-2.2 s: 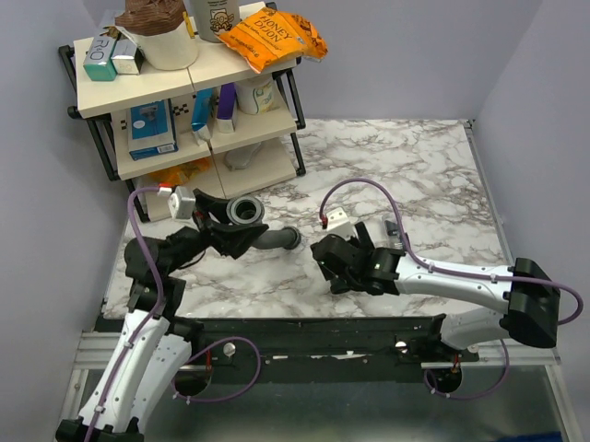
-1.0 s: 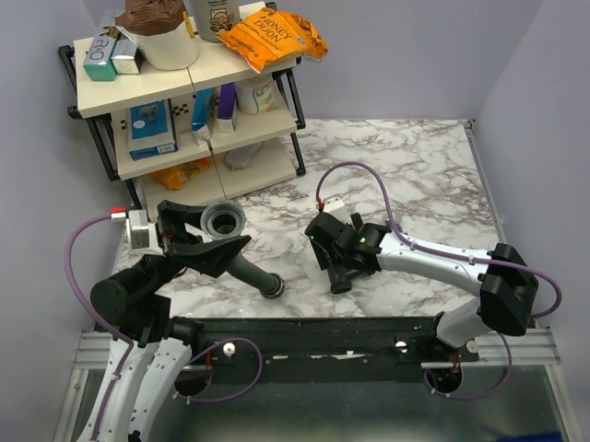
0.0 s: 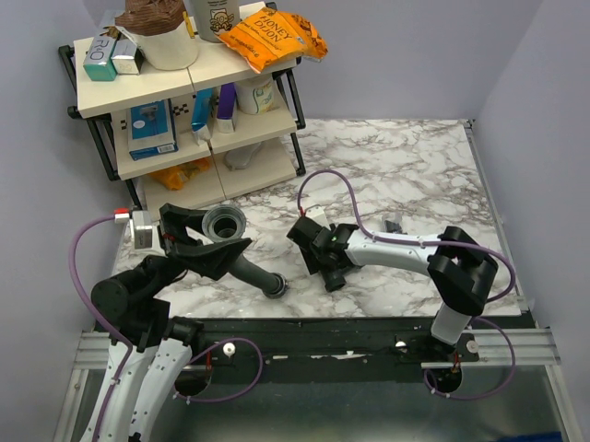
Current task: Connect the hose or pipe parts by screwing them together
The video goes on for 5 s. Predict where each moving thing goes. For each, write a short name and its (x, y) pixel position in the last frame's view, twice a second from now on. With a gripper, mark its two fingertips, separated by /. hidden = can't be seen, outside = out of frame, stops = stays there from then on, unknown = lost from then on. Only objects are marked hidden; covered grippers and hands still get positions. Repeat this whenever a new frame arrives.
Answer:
grey corrugated hose: (242, 258) (242, 258) (246, 259) (253, 260) (256, 263) (256, 266) stops
grey Y-branch pipe fitting: (338, 267) (332, 253) (311, 199) (283, 160) (264, 162) (250, 180) (245, 188) (242, 194) (240, 197) stops
robot's left gripper: (239, 209)/(250, 235) (239, 210)/(250, 235) (242, 211)/(250, 237) (255, 209)/(259, 232) (271, 214)/(269, 246) (269, 216)/(266, 250) (267, 216)/(262, 250) (266, 217)/(261, 250) (268, 218)/(263, 250) stops
robot's right gripper: (315, 266)/(335, 258) (315, 249)/(335, 242) (307, 180)/(328, 166) (271, 171)/(289, 144) (252, 181)/(266, 149) (245, 209)/(254, 174) (242, 224)/(247, 188) (241, 230)/(245, 193) (236, 230)/(240, 194) stops

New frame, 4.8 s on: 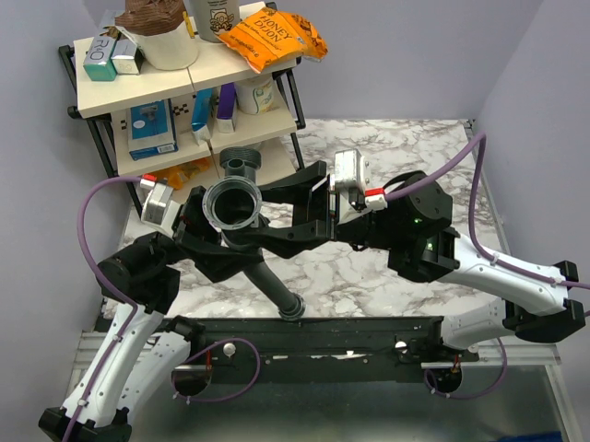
grey corrugated hose: (257, 269) (257, 270) (257, 270) (258, 268) (254, 263) (249, 260) (249, 255) (243, 246) (240, 240) stops
grey Y-branch pipe fitting: (236, 198) (242, 199) (248, 198) (252, 194) (258, 187) (262, 181) (264, 181) (262, 186) (258, 189) (251, 190) (245, 188)
robot's left gripper: (269, 221)/(263, 252) (269, 224)/(264, 256) (269, 224)/(264, 255) (271, 219)/(268, 250) (269, 209)/(270, 238) (266, 201)/(271, 228) (265, 201)/(270, 228) (256, 195)/(266, 227) (247, 187)/(262, 219) (242, 189)/(259, 221) (236, 184)/(256, 213)
robot's right gripper: (234, 230)/(238, 194) (238, 228)/(244, 193) (243, 228)/(249, 194) (246, 222)/(255, 191) (246, 213)/(260, 184) (246, 206)/(265, 180) (249, 206)/(269, 181) (249, 217)/(270, 192) (241, 216)/(263, 195) (236, 217)/(258, 197) (226, 214)/(250, 197)

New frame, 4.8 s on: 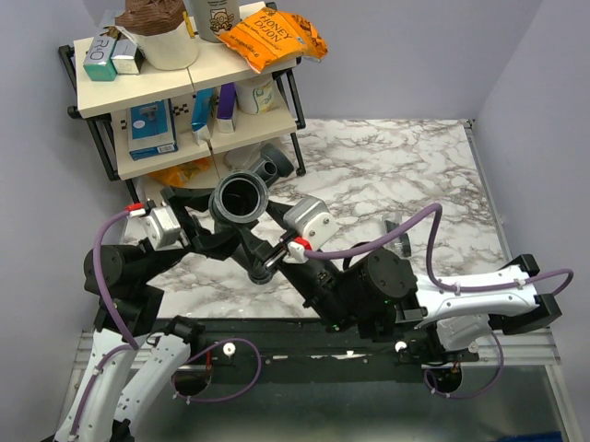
grey corrugated hose: (240, 242) (238, 244) (241, 246) (243, 251) (245, 251) (243, 257) (238, 267) (235, 272) (235, 270) (236, 263) (237, 255)
grey Y-branch pipe fitting: (246, 190) (243, 187) (277, 194) (338, 378) (358, 413) (363, 423) (363, 423) (363, 423) (357, 391) (346, 331) (335, 271)
robot's left gripper: (239, 186)/(258, 217) (236, 184)/(256, 213) (247, 196)/(262, 229) (249, 195)/(264, 226) (253, 197)/(268, 226) (256, 204)/(269, 232) (248, 216)/(261, 247) (243, 224)/(257, 256) (241, 227)/(255, 259) (241, 224)/(255, 256) (246, 215)/(260, 246)
robot's right gripper: (229, 217)/(253, 197) (227, 211)/(250, 197) (242, 196)/(242, 196) (272, 199)/(272, 199) (329, 333)/(344, 315) (346, 400)/(353, 375) (346, 419)/(344, 392) (348, 428)/(343, 402) (344, 420)/(344, 420) (312, 279)/(312, 279) (320, 237)/(320, 237)

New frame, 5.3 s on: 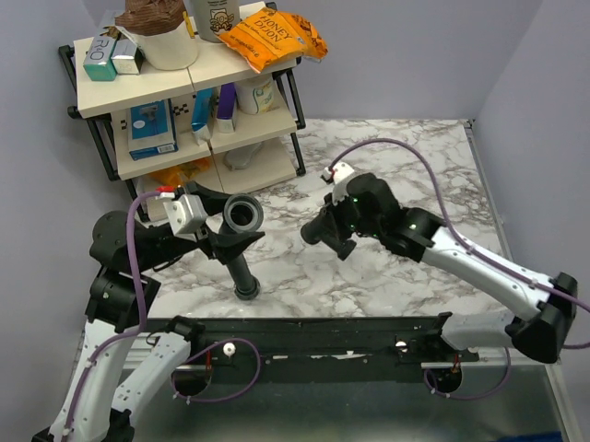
grey corrugated hose: (238, 250) (252, 246) (267, 236) (279, 228) (283, 226) (279, 227) (276, 229) (266, 231) (259, 247) (264, 252) (265, 252)
grey Y-branch pipe fitting: (327, 231) (323, 211) (339, 195) (349, 189) (340, 196) (342, 200) (345, 200) (348, 216) (349, 237) (354, 243) (354, 243)
robot's left gripper: (252, 199)/(265, 230) (283, 219)/(287, 245) (299, 211)/(301, 237) (316, 201)/(317, 228) (317, 194)/(321, 222) (320, 196)/(324, 225) (322, 201)/(327, 229) (319, 209)/(328, 233) (323, 235)/(330, 256) (333, 236)/(335, 261) (334, 237)/(337, 261)
robot's right gripper: (324, 220)/(324, 220) (323, 204)/(323, 204) (351, 198)/(351, 198) (356, 191)/(356, 191) (351, 204)/(351, 204) (353, 205)/(353, 205) (353, 205)/(353, 205) (350, 222)/(350, 222) (355, 241)/(355, 241) (371, 247)/(371, 247) (370, 248)/(370, 248)

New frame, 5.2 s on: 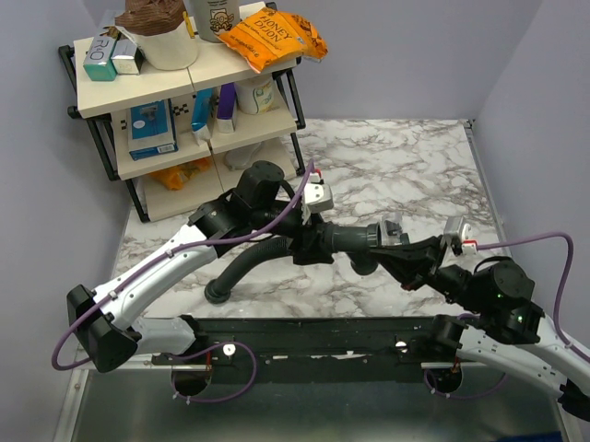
grey corrugated hose: (265, 252) (258, 250) (254, 248) (248, 247) (243, 247) (246, 247) (255, 239) (260, 239) (265, 245) (278, 254) (288, 261)
grey Y-branch pipe fitting: (354, 243) (351, 239) (348, 237) (344, 235) (339, 233) (339, 226) (349, 211) (344, 214) (329, 219) (324, 213) (345, 197)
robot's left gripper: (333, 236)/(336, 260) (329, 227)/(333, 253) (326, 224)/(331, 250) (320, 225)/(326, 250) (316, 218)/(323, 244) (308, 213)/(316, 242) (307, 203)/(317, 234) (300, 203)/(310, 234) (298, 201)/(309, 233) (312, 214)/(321, 242) (310, 210)/(315, 242)
robot's right gripper: (369, 248)/(369, 248) (359, 242)/(359, 242) (354, 235)/(354, 235) (348, 232)/(348, 232) (345, 222)/(345, 222) (343, 220)/(343, 220) (361, 204)/(361, 204) (356, 207)/(356, 207) (342, 211)/(342, 211) (335, 209)/(335, 209) (370, 189)/(370, 189)

